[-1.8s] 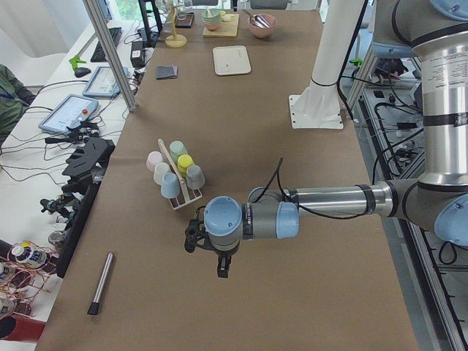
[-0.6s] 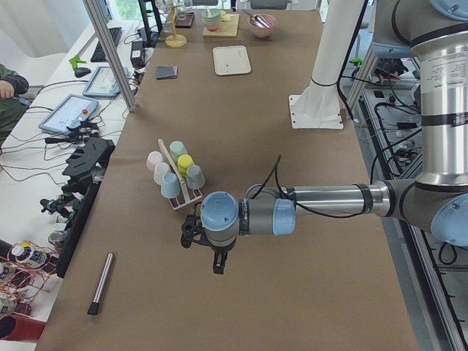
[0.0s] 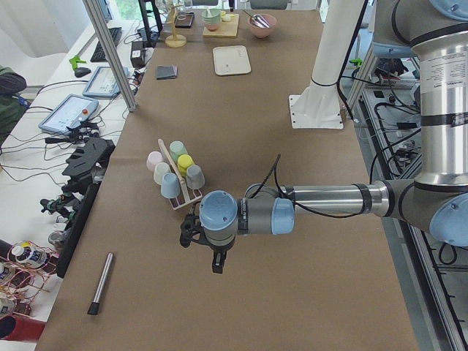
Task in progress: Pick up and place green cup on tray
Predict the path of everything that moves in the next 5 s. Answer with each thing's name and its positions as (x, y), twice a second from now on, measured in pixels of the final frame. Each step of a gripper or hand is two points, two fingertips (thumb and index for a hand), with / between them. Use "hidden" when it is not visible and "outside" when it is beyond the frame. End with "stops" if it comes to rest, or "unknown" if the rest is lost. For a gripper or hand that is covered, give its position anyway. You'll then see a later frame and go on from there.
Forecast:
robot's left gripper: (220, 265)/(225, 237) (215, 260)/(221, 233) (206, 251)/(213, 224) (196, 219)/(207, 195) (188, 186)/(204, 167) (188, 160)/(207, 147) (186, 133)/(206, 126) (184, 121)/(204, 120) (183, 113)/(201, 120) (175, 105)/(191, 120) (174, 102)/(186, 121)
robot's right gripper: (232, 13)/(233, 5) (229, 13)/(230, 6) (229, 20)/(230, 13) (229, 29)/(230, 22) (226, 33)/(227, 26) (224, 37)/(225, 30) (223, 44)/(224, 37) (221, 49)/(222, 43) (222, 50)/(223, 44) stops

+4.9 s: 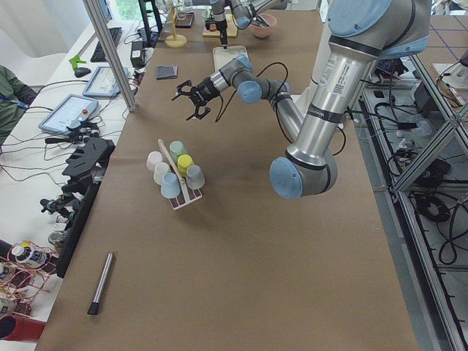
cream rectangular tray: (232, 60) (229, 61) (226, 61) (227, 63) (228, 66) (229, 71) (228, 80) (227, 86) (226, 92) (228, 97) (230, 101)
robot's left gripper: (173, 102)/(186, 120) (178, 105)/(188, 124) (180, 116)/(189, 133) (180, 130)/(189, 145) (178, 137)/(186, 153) (175, 139)/(183, 154) (171, 142)/(179, 157) (170, 143)/(178, 158) (170, 146)/(178, 160) stops
robot's right gripper: (226, 49)/(226, 45) (226, 50)/(227, 46) (226, 49)/(227, 48) (227, 48)/(227, 48) (228, 46)/(228, 46) (226, 51)/(226, 51) (224, 61)/(224, 60) (223, 65)/(223, 65) (223, 70)/(223, 70) (226, 76)/(226, 76) (229, 82)/(229, 82)

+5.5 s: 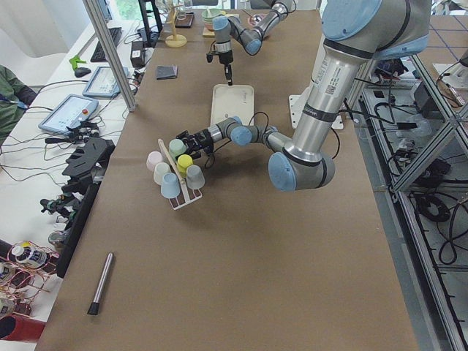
pale green cup: (178, 148) (179, 143) (179, 137) (181, 128) (184, 116) (192, 107) (201, 98) (215, 95) (222, 94) hidden hidden
robot's left gripper: (170, 148)/(175, 159) (170, 145)/(176, 155) (172, 140)/(177, 150) (173, 125)/(177, 136) (175, 111)/(178, 124) (183, 97)/(184, 111) (199, 91)/(201, 105) (212, 88)/(217, 100) (226, 86)/(235, 92) (231, 90)/(243, 91) (233, 91)/(244, 89)
robot's right gripper: (230, 87)/(230, 86) (233, 89)/(233, 88) (235, 89)/(235, 87) (229, 84)/(231, 78) (221, 70)/(222, 63) (215, 47)/(216, 40) (223, 27)/(223, 19) (233, 10)/(233, 3) (237, 4)/outside stops

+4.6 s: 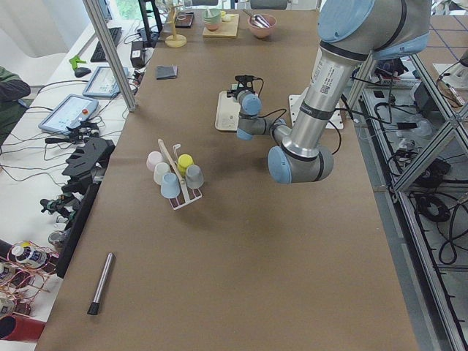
person's hand: outside outside (18, 96)/(20, 102) (37, 95)/(39, 100) (39, 95)/(40, 100) (39, 96)/(40, 101) (39, 96)/(41, 101) (38, 97)/(42, 102) (38, 97)/(43, 102) (35, 96)/(41, 100) (34, 95)/(39, 99)
robot's left gripper: (232, 91)/(243, 90) (232, 92)/(243, 89) (230, 96)/(241, 92) (231, 98)/(242, 95) (232, 98)/(243, 95) (232, 100)/(243, 97) (232, 101)/(243, 98) (232, 103)/(243, 100) (230, 108)/(245, 103) (231, 104)/(246, 99) (232, 93)/(248, 88)

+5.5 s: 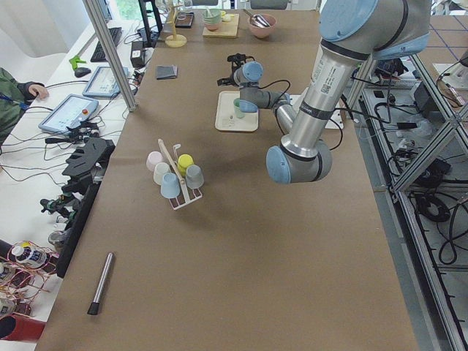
robot's left gripper: (221, 84)/(237, 82) (197, 86)/(213, 90) (180, 99)/(196, 103) (167, 130)/(186, 127) (167, 175)/(184, 161) (183, 231)/(197, 208) (205, 269)/(214, 241) (206, 265)/(213, 237) (198, 256)/(205, 229) (192, 254)/(201, 227) (193, 255)/(201, 228)

